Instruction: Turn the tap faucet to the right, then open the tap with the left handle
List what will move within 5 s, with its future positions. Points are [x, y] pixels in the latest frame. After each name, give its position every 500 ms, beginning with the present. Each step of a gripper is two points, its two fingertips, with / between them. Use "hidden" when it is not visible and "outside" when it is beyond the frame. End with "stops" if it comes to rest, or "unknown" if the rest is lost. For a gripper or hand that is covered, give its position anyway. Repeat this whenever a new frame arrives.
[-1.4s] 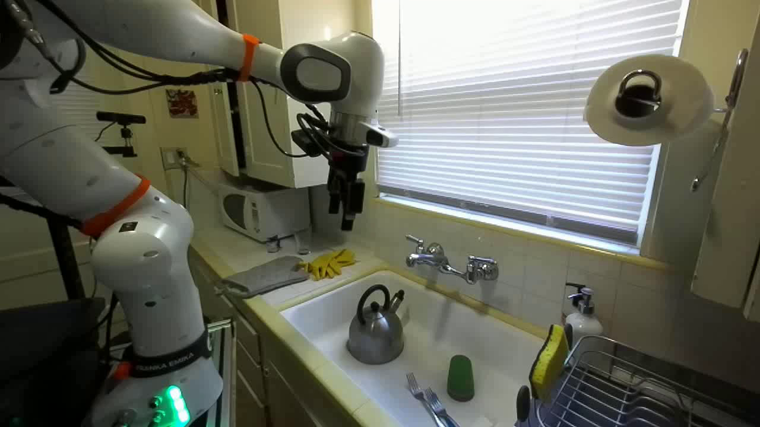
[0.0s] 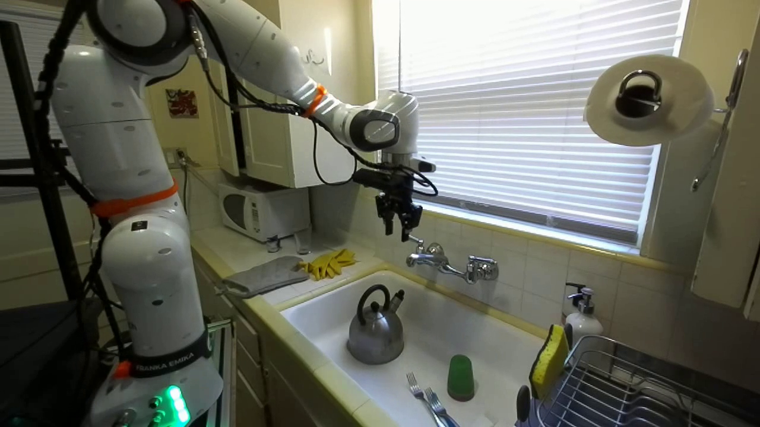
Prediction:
chrome faucet spout: [424, 259] [424, 259] [424, 259] [424, 259] [425, 259] [428, 260] [431, 261] [438, 262] stops
gripper: [405, 241]/[389, 235] [412, 241]/[410, 240] [413, 241]/[413, 241] [412, 243]/[412, 243] [410, 251]/[410, 251] [410, 258]/[410, 258] [414, 260]/[414, 260] [428, 265]/[428, 265] [422, 263]/[422, 263] [421, 242]/[421, 242] [423, 238]/[422, 238]

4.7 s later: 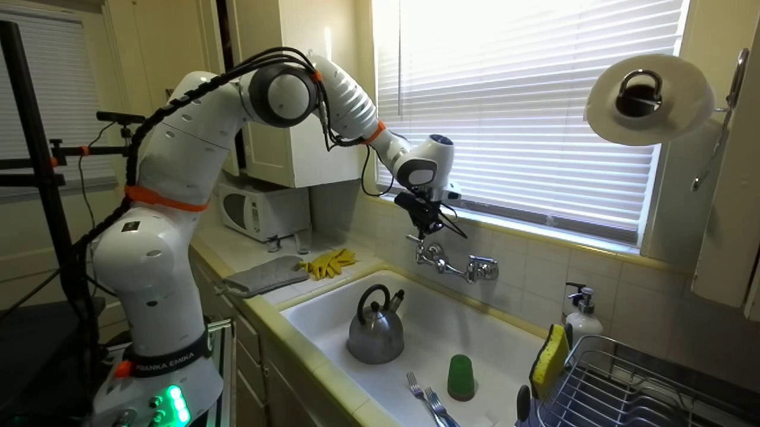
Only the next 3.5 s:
gripper: [421, 240]/[421, 239] [422, 236]/[422, 236] [415, 235]/[415, 235] [413, 237]/[413, 237] [399, 244]/[399, 244] [392, 224]/[392, 224] [374, 204]/[366, 199] [369, 174]/[351, 171]

